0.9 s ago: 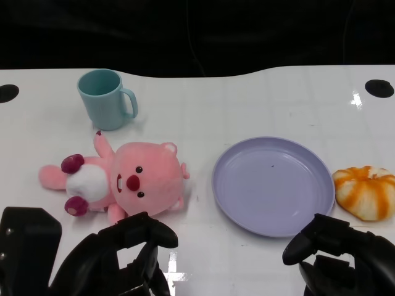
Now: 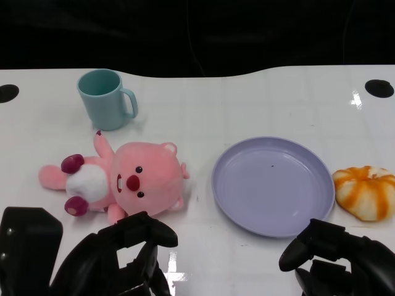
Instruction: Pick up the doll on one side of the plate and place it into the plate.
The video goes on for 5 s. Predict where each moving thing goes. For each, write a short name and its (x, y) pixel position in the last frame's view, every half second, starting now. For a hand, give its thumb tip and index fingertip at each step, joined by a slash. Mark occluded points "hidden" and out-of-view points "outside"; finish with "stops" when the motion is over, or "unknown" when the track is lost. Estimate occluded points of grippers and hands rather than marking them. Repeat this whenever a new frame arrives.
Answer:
pink plush doll: (120, 179) (120, 179) (120, 179) (120, 179) (120, 179) (120, 179) (121, 176) (120, 171) (119, 175) (126, 179) (170, 169)
left robot hand: (154, 240)/(177, 244) (149, 227)/(167, 221) (143, 214)/(153, 181) (135, 202)/(138, 129) (126, 201)/(125, 128) (117, 200)/(113, 129) (111, 196)/(113, 151) (111, 188)/(112, 155) (110, 191)/(110, 157) (117, 194)/(114, 156) (160, 184)/(155, 145)

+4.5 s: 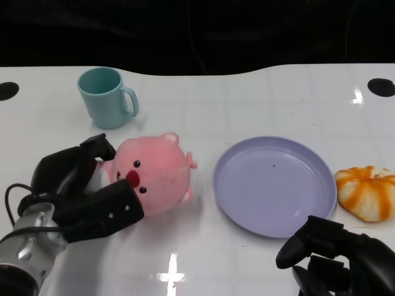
pink plush doll: (127, 179) (173, 169) (220, 158) (265, 149) (267, 173) (262, 179) stops
left robot hand: (117, 194)/(114, 156) (162, 184)/(158, 144) (208, 173)/(202, 133) (251, 165)/(244, 123) (258, 176)/(255, 129) (249, 181)/(254, 118) (232, 181)/(244, 125) (215, 179)/(232, 144) (195, 202)/(208, 181) (174, 229)/(183, 221) (160, 248)/(167, 245)
right robot hand: (294, 266)/(278, 265) (289, 269)/(274, 267) (285, 271)/(270, 269) (281, 273)/(265, 271) (282, 273)/(266, 271) (286, 271)/(270, 269) (288, 269)/(272, 268) (288, 269)/(272, 268) (289, 268)/(273, 267) (290, 267)/(274, 267) (292, 269)/(277, 268)

